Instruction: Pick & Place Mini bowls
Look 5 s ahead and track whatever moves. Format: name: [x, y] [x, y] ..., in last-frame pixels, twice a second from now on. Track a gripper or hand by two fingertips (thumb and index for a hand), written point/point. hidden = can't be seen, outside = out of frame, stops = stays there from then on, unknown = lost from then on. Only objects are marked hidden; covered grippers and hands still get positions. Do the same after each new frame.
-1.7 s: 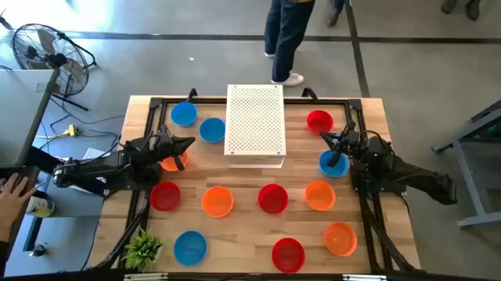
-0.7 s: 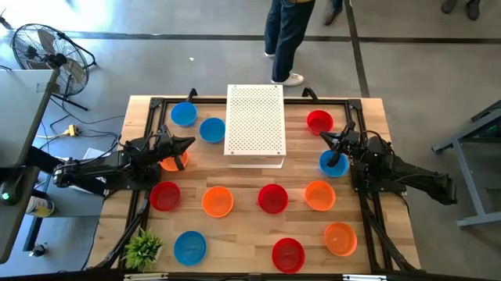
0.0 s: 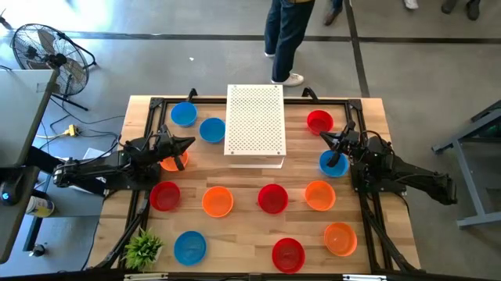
orange mini bowl: [173, 159] [173, 159] [173, 159] [173, 159] [173, 159] [172, 159] [171, 159] [180, 144] [204, 109] [232, 96] [248, 91]
robot's left gripper: [196, 140]/[196, 140] [196, 141]/[196, 141] [196, 141]/[196, 141] [199, 140]/[199, 140] [189, 155]/[190, 156] [181, 160]/[187, 165] [182, 166]/[185, 168] [187, 159]/[187, 159] [211, 120]/[211, 120] [242, 106]/[242, 106] [251, 104]/[251, 104]

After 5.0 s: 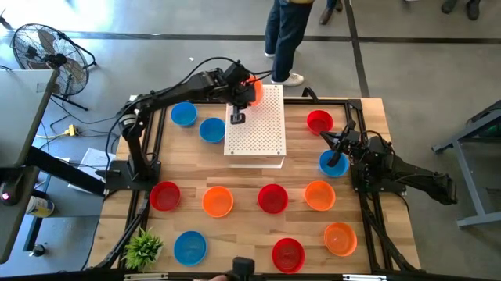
hand on the left: [224, 279]/[228, 276] [224, 279]/[230, 273] [223, 279]/[232, 270] [225, 279]/[233, 271] outside [214, 279]/[220, 274] [213, 279]/[221, 271] [215, 279]/[226, 268] [222, 279]/[231, 268] stops
robot's left gripper: [251, 104]/[251, 104] [252, 102]/[252, 102] [252, 101]/[252, 104] [253, 95]/[253, 101] [259, 94]/[259, 95] [250, 95]/[250, 95] [247, 95]/[247, 101] [247, 100]/[247, 103] [254, 99]/[254, 100] [255, 99]/[255, 99] [255, 93]/[256, 98]

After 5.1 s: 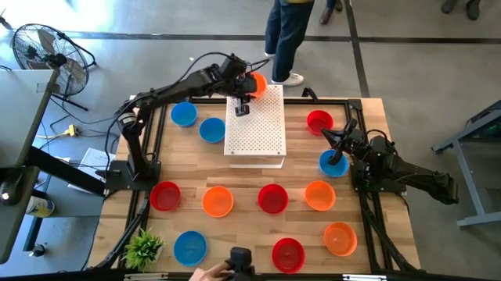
red mini bowl: [319, 123] [319, 123] [319, 123] [319, 123] [319, 123] [319, 123] [318, 124] [313, 130] [310, 135] stops
robot's left gripper: [255, 91]/[256, 96] [254, 98]/[254, 98] [232, 111]/[232, 111] [219, 119]/[219, 119] [217, 123]/[217, 123] stops
robot's right gripper: [322, 130]/[322, 130] [321, 130]/[321, 129] [317, 126]/[317, 126] [321, 127]/[324, 126] [332, 124]/[339, 124] [330, 128]/[337, 129] [328, 127]/[332, 128] [325, 131]/[326, 131] [320, 130]/[321, 130] [307, 151]/[310, 146] [304, 149]/[306, 144]

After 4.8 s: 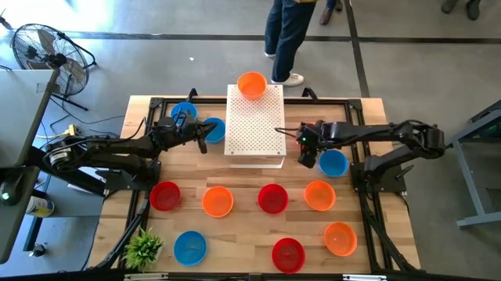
red mini bowl: [309, 136] [310, 134] [311, 132] [308, 120] [277, 107] [257, 107] [253, 108] stops
robot's right gripper: [304, 149]/[307, 143] [307, 150]/[309, 145] [307, 148]/[307, 148] [307, 135]/[307, 135] [270, 125]/[270, 125] [255, 123]/[255, 123] [253, 124]/[253, 124] [253, 124]/[253, 124] [252, 123]/[252, 120] [257, 120]/[257, 120] [272, 134]/[272, 134]

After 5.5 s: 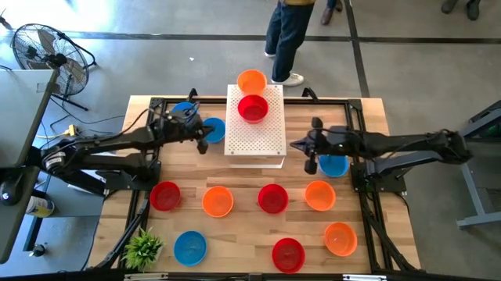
blue mini bowl: [212, 130] [212, 130] [211, 131] [207, 140] [202, 158] [198, 165] [197, 166] [195, 170] [203, 155] [214, 137] [228, 136]
robot's left gripper: [215, 129]/[215, 129] [208, 138]/[208, 138] [211, 138]/[213, 145] [210, 148]/[210, 149] [206, 171]/[207, 172] [194, 162]/[198, 167] [180, 163]/[187, 166] [186, 167]/[186, 167] [184, 151]/[184, 151] [208, 130]/[208, 130] [228, 131]/[228, 131]
robot's right gripper: [290, 145]/[290, 145] [302, 146]/[302, 146] [302, 147]/[302, 147] stops

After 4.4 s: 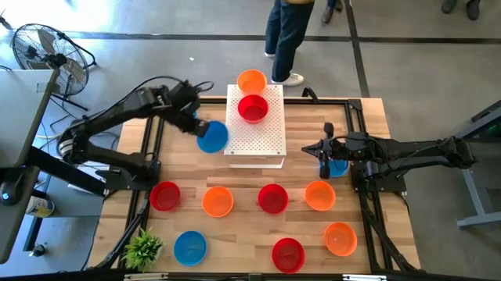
blue mini bowl: [212, 137] [226, 136] [240, 136] [246, 136] stops
robot's left gripper: [203, 132]/[203, 132] [227, 129]/[227, 129] [232, 133]/[232, 133] [235, 132]/[235, 132] [234, 132]/[237, 132] [232, 131]/[237, 132] [234, 122]/[236, 124] [229, 126]/[229, 126] [222, 129]/[222, 129] stops
robot's right gripper: [301, 150]/[301, 150] [301, 150]/[301, 150] [301, 151]/[301, 151] [301, 151]/[301, 151] [301, 151]/[301, 151] [301, 151]/[301, 151] [301, 150]/[301, 150] [302, 147]/[302, 147] [310, 155]/[311, 152] [315, 185]/[316, 176] [301, 207]/[301, 196]

